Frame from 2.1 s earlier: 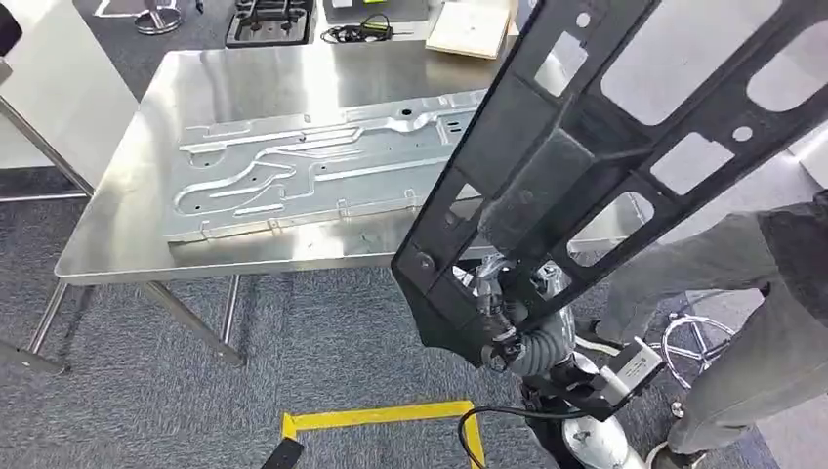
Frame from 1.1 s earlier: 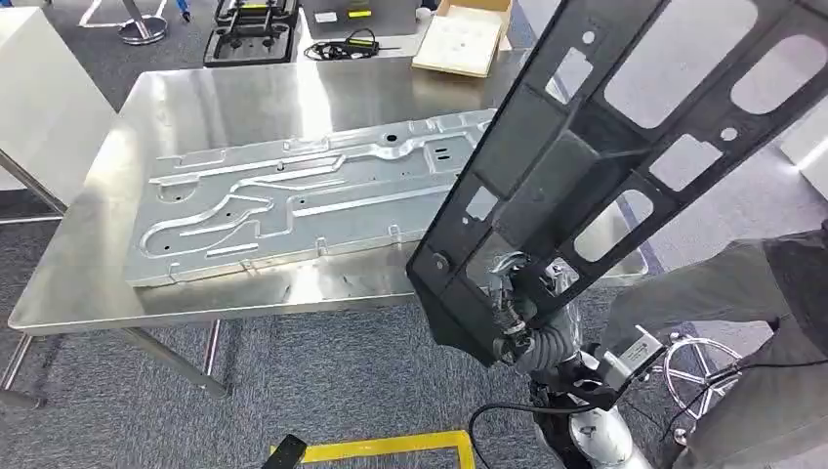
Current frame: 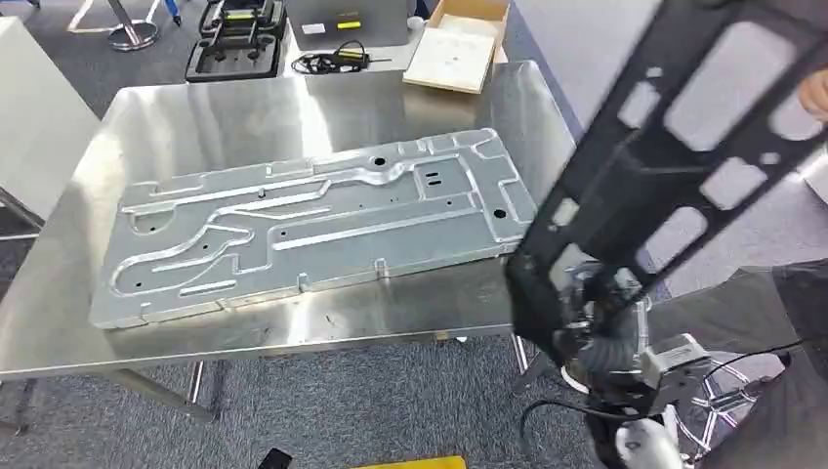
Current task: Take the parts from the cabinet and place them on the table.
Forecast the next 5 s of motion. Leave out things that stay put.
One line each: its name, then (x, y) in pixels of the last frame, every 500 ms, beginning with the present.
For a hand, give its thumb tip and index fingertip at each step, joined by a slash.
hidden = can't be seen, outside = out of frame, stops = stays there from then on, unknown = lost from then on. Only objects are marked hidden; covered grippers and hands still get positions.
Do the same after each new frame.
black plastic license plate bracket: (668, 161) (709, 140) (598, 114) (451, 165) (348, 247) (374, 268) (407, 268) (437, 266) (460, 277) (473, 283) (463, 275)
right robot hand: (591, 269)/(564, 267) (665, 238)/(686, 233) (673, 249)/(684, 205) (552, 227)/(538, 189) (433, 257)/(410, 225) (439, 274)/(422, 247) (472, 273)/(453, 247) (500, 271)/(485, 243) (517, 277)/(508, 245) (528, 282)/(521, 247) (517, 277)/(509, 242)
human hand on the left: (810, 78)/(800, 93) outside outside outside outside (818, 301)/(797, 328) (793, 287)/(775, 308) (760, 264)/(742, 282) (775, 266)/(757, 285) (784, 268)/(766, 286) outside

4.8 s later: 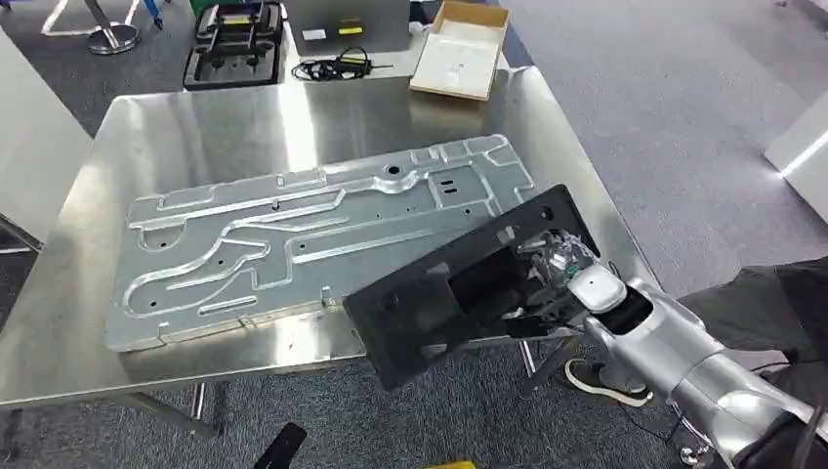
black plastic license plate bracket: (472, 282) (450, 263) (439, 262) (428, 263) (422, 271) (416, 278) (412, 266) (408, 242) (410, 212) (416, 178) (422, 144)
right robot hand: (528, 282)/(520, 247) (502, 269)/(492, 233) (485, 268)/(482, 212) (467, 267)/(472, 192) (450, 266)/(456, 173) (433, 266)/(441, 155) (425, 274)/(444, 150) (423, 287)/(461, 154) (445, 302)/(493, 170) (484, 318)/(535, 195) (523, 334)/(578, 219)
human hand on the left: outside outside outside outside outside outside outside (824, 137)/(816, 155) (791, 134)/(786, 151) (736, 128)/(735, 143) (681, 122)/(684, 135)

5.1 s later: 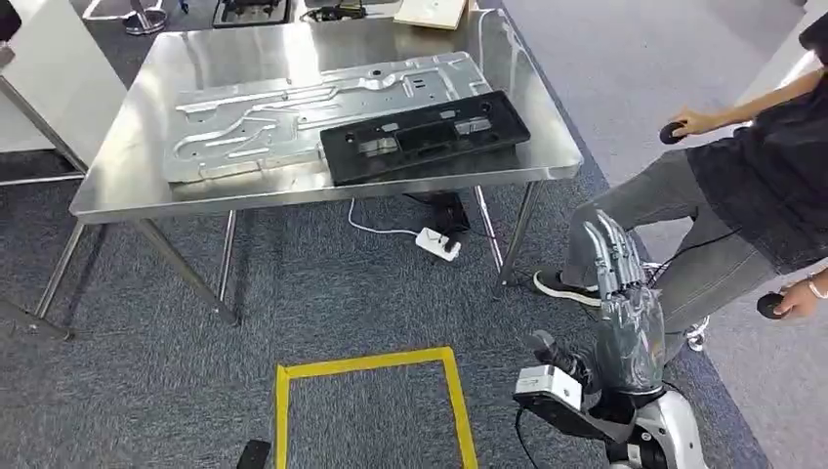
black plastic license plate bracket: (423, 137) (421, 107) (424, 81) (452, 72) (513, 77) (578, 88) (638, 108) (713, 133) (793, 184) (824, 251) hidden
right robot hand: (530, 337)/(586, 224) (565, 410)/(600, 332) (593, 467)/(611, 418) outside outside outside outside outside outside outside outside
human hand on the left: (670, 120)/(674, 133) (649, 122)/(647, 137) (633, 123)/(626, 140) outside outside outside outside outside outside outside outside
human hand on the right: (775, 310)/(784, 320) (767, 268)/(778, 276) (761, 235)/(774, 242) (771, 242)/(783, 253) (793, 260)/(807, 271) outside outside outside outside outside outside

